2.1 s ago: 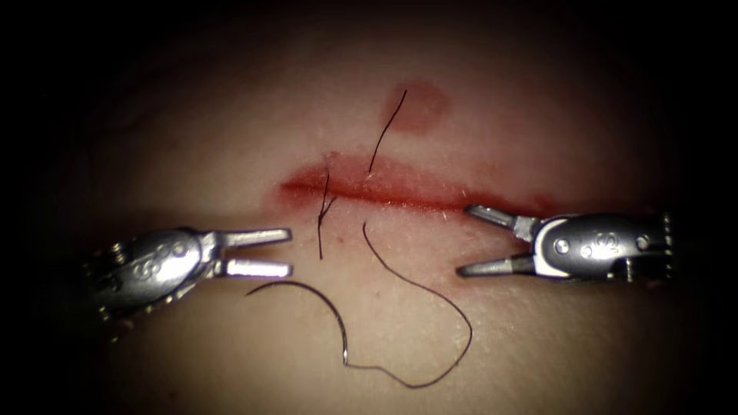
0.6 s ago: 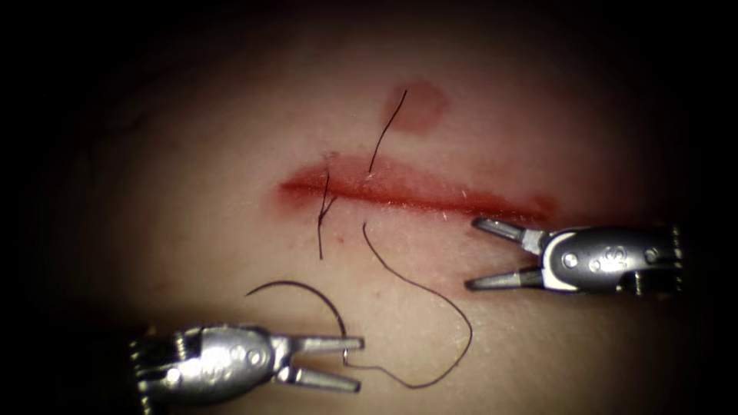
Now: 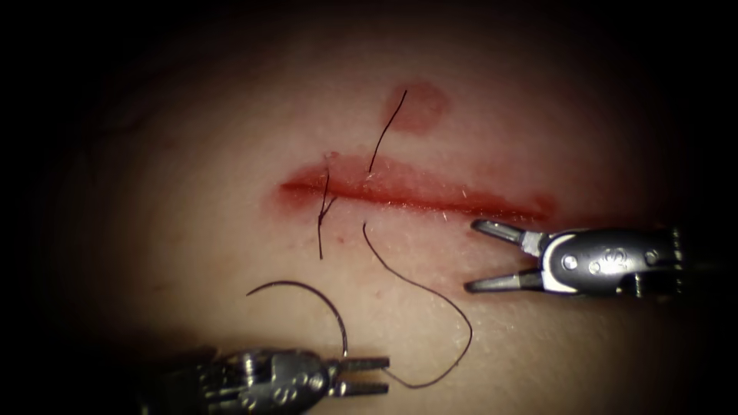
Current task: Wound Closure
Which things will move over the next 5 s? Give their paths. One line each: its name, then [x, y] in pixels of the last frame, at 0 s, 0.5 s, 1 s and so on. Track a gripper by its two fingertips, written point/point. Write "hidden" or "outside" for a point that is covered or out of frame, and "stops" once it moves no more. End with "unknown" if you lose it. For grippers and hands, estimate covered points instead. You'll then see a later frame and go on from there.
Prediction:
curved suture needle: [308, 308] [308, 308] [308, 308] [308, 308] [308, 308] [296, 305] [276, 299] [255, 294] [252, 235] [273, 167] [266, 181]
black suture thread: [409, 274] [409, 274] [409, 274] [409, 274] [409, 274] [406, 271] [400, 266] [394, 262] [389, 235] [392, 208] [389, 210]
left gripper: [389, 362]/[387, 388] [380, 343]/[378, 368] [376, 345]/[374, 372] [377, 346]/[373, 377] [377, 349]/[373, 376] [370, 347]/[366, 370] [357, 343]/[355, 359] [345, 338]/[345, 348] [347, 270]/[347, 281] [363, 190]/[364, 201] [349, 204]/[349, 213]
right gripper: [472, 224]/[465, 287] [469, 225]/[464, 288] [469, 226]/[464, 289] [469, 227]/[464, 291] [469, 227]/[464, 292] [455, 228]/[450, 281] [430, 228]/[427, 263] [406, 229]/[404, 245] [362, 237]/[359, 247] [332, 252]/[330, 263] [334, 236]/[328, 268]

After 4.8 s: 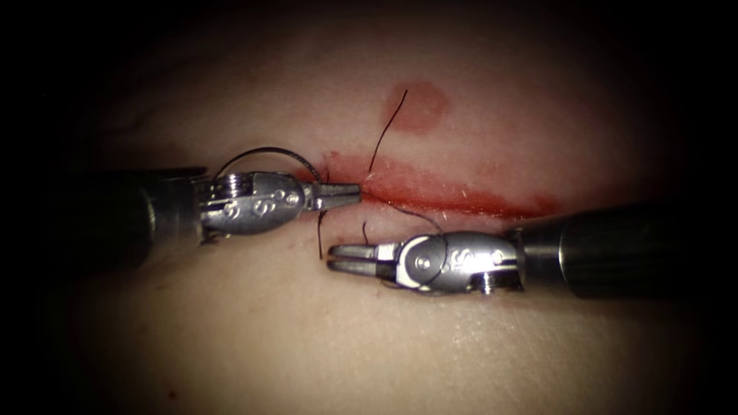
curved suture needle: [278, 167] [249, 201] [251, 232] [235, 221] [244, 217] [247, 234] [250, 250] [235, 207] [261, 180] [281, 158] [290, 159]
black suture thread: [393, 209] [383, 212] [377, 206] [372, 202] [370, 204] [370, 205] [370, 211] [363, 212] [362, 212] [367, 222] [375, 223]
left gripper: [360, 189]/[360, 198] [332, 226]/[332, 234] [335, 260]/[336, 269] [324, 249]/[325, 259] [325, 243]/[325, 252] [325, 261]/[325, 269] [333, 280]/[333, 290] [318, 236]/[318, 247] [340, 212]/[340, 222] [354, 189]/[353, 198] [358, 190]/[357, 198]
right gripper: [330, 250]/[327, 265] [339, 214]/[330, 272] [346, 191]/[328, 246] [348, 185]/[327, 238] [343, 190]/[322, 245] [346, 184]/[325, 242] [345, 180]/[319, 234] [329, 203]/[308, 256] [320, 216]/[301, 271] [323, 220]/[310, 279] [340, 195]/[323, 255]

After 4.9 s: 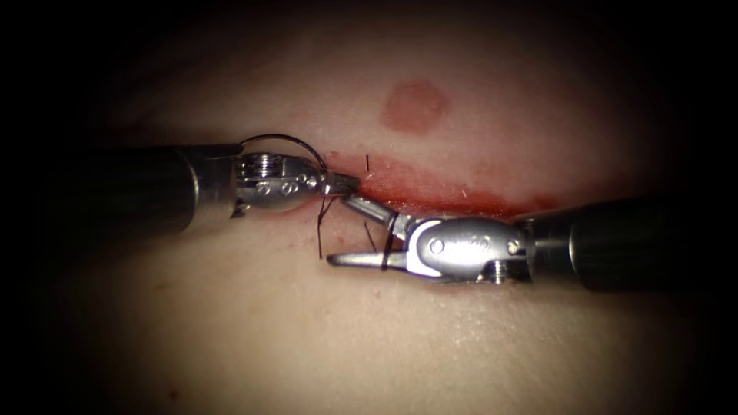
curved suture needle: [291, 151] [287, 189] [288, 186] [294, 186] [298, 183] [296, 184] [293, 187] [287, 187] stops
black suture thread: [378, 224] [362, 220] [374, 210] [380, 201] [387, 195] [389, 197] [385, 199] [391, 198] [378, 195] [377, 192] [383, 192]
left gripper: [359, 182]/[357, 190] [355, 219]/[355, 227] [354, 214]/[354, 222] [364, 214]/[363, 222] [369, 212]/[369, 220] [364, 213]/[364, 221] [362, 216]/[362, 224] [354, 215]/[354, 223] stops
right gripper: [343, 198]/[327, 259] [329, 181]/[303, 236] [364, 159]/[331, 206] [379, 147]/[341, 187] [382, 140]/[345, 175] [382, 141]/[345, 175] [365, 155]/[354, 166] [383, 161]/[378, 167] [379, 146]/[350, 176] [378, 137]/[344, 170] [377, 141]/[344, 173]

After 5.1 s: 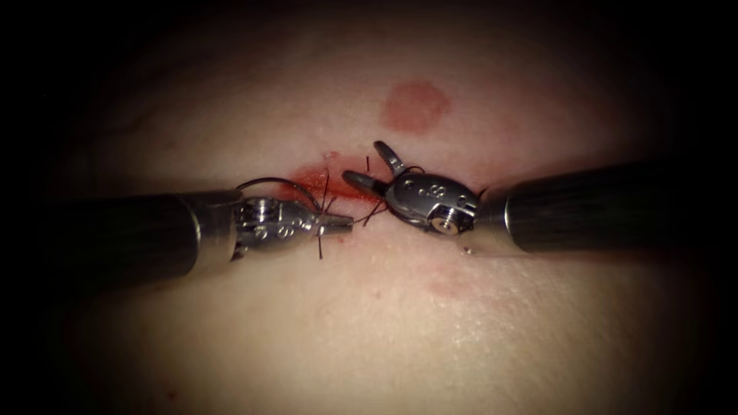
curved suture needle: [284, 191] [284, 191] [285, 148] [287, 79] [288, 23] hidden hidden hidden hidden hidden hidden
black suture thread: [384, 193] [386, 193] [379, 183] [366, 165] [355, 150] [356, 144] [357, 138] [362, 137] [366, 140] [376, 150] [376, 155]
left gripper: [353, 220]/[352, 228] [351, 219]/[351, 227] [350, 176]/[350, 184] [350, 105]/[349, 113] [349, 48]/[348, 56] outside outside outside outside [354, 1]/[354, 10] [336, 7]/[336, 17]
right gripper: [377, 142]/[344, 174] [373, 149]/[360, 163] [364, 163]/[360, 170] [352, 182]/[347, 189] [342, 204]/[337, 211] [337, 236]/[332, 243] [332, 268]/[327, 276] [330, 286]/[324, 294] [329, 292]/[323, 300] [339, 289]/[322, 317] [356, 307]/[330, 352]

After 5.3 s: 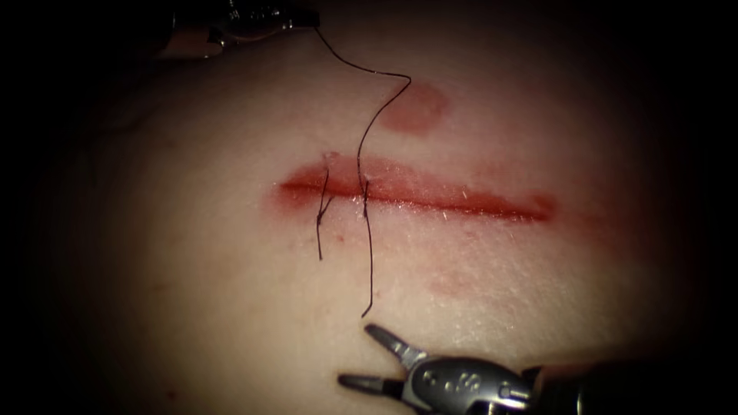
curved suture needle: hidden [240, 26] [202, 28] [176, 60] [150, 92] [166, 151] [181, 210] [211, 226] [245, 232] [278, 222] [285, 225]
black suture thread: [371, 156] [362, 158] [352, 159] [344, 174] [336, 189] [346, 196] [355, 204] [364, 206] [373, 207] [387, 204] [391, 205]
left gripper: [318, 14]/[318, 23] [302, 32]/[303, 42] [269, 27]/[270, 36] [253, 50]/[254, 61] [236, 74]/[238, 85] [253, 139]/[254, 151] [269, 204]/[271, 217] [296, 223]/[298, 236] [326, 230]/[327, 243] [356, 220]/[357, 231] [361, 225]/[362, 236]
right gripper: [367, 327]/[339, 379] [386, 228]/[365, 284] [359, 164]/[341, 210] [333, 166]/[317, 209] [308, 168]/[293, 207] [321, 156]/[304, 193] [334, 143]/[316, 179] [333, 136]/[319, 173] [327, 129]/[320, 168] [339, 154]/[351, 196] [359, 171]/[383, 213]

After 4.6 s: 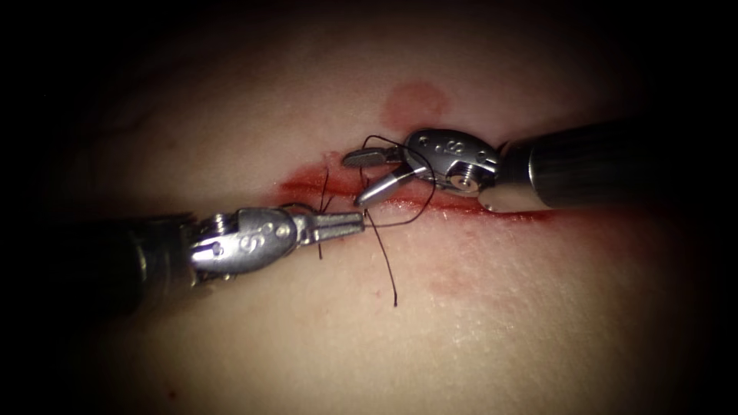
curved suture needle: [285, 219] [285, 226] [283, 221] [283, 221] [276, 229] [276, 234] [289, 219] [297, 206] [291, 224] [288, 222] [286, 217]
left gripper: [362, 217]/[363, 228] [361, 227]/[362, 237] [357, 221]/[359, 232] [355, 221]/[356, 232] [349, 230]/[351, 240] [350, 235]/[351, 245] [363, 222]/[363, 231] [370, 211]/[370, 220] [359, 230]/[360, 239] [356, 230]/[357, 239] [354, 226]/[355, 234]
right gripper: [343, 160]/[359, 203] [363, 174]/[389, 216] [352, 204]/[386, 241] [359, 227]/[398, 263] [356, 218]/[394, 254] [358, 197]/[390, 235] [360, 179]/[389, 221] [351, 184]/[381, 227] [336, 168]/[365, 213] [334, 184]/[366, 227] [335, 209]/[371, 248]

